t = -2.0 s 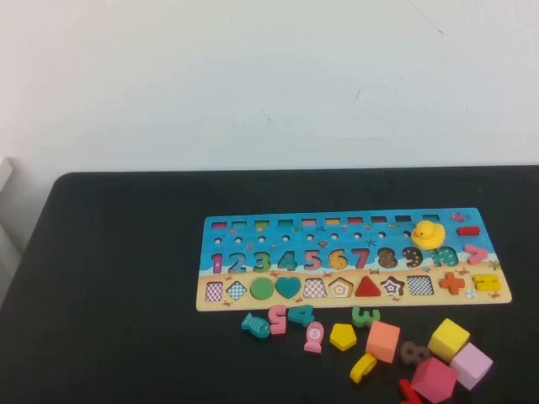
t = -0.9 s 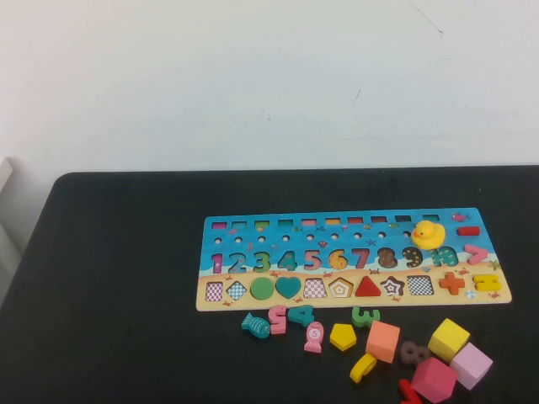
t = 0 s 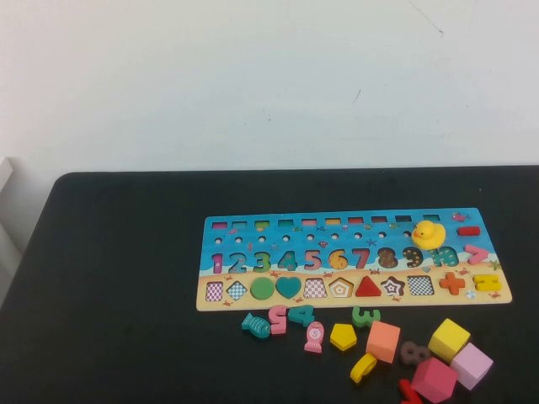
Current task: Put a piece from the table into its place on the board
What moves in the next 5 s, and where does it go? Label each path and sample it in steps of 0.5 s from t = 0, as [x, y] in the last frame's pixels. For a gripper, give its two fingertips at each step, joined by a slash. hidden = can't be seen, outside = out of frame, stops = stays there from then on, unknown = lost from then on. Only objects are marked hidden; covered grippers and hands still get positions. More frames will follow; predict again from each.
robot's left gripper: outside outside outside outside outside [113, 248]/[113, 248] [299, 254]/[299, 254] [366, 306]/[366, 306] [349, 323]/[357, 354] [352, 315]/[364, 350] [348, 328]/[362, 362]

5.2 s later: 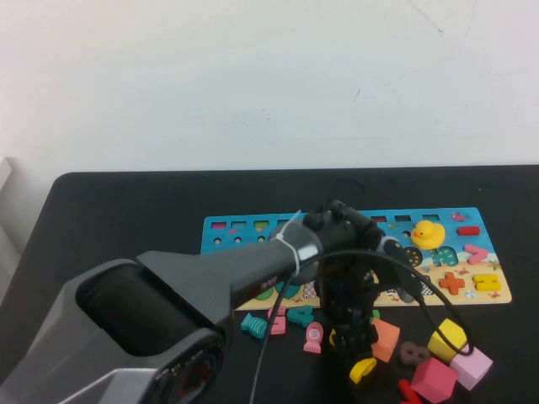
yellow pentagon piece: [343, 337] hidden hidden hidden hidden hidden hidden hidden hidden hidden [339, 283]
robot's left gripper: [346, 323]/[361, 355] [333, 320]/[345, 339] [343, 292]/[354, 310] [345, 261]/[356, 278] [345, 270]/[352, 288] [346, 278]/[353, 297] [348, 275]/[355, 293] [347, 279]/[353, 298] [345, 277]/[350, 296] [345, 274]/[350, 299] [345, 272]/[350, 293]

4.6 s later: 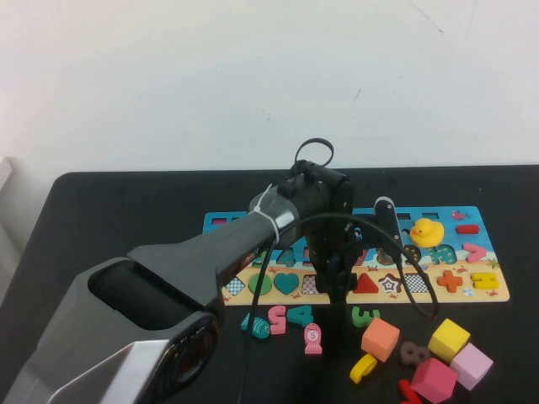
robot's left gripper: [345, 274]/[350, 299] [347, 273]/[350, 286] [355, 251]/[355, 251] [346, 273]/[346, 274] [338, 217]/[338, 217] [326, 145]/[326, 145] [222, 164]/[222, 164] [65, 228]/[65, 228] outside outside outside

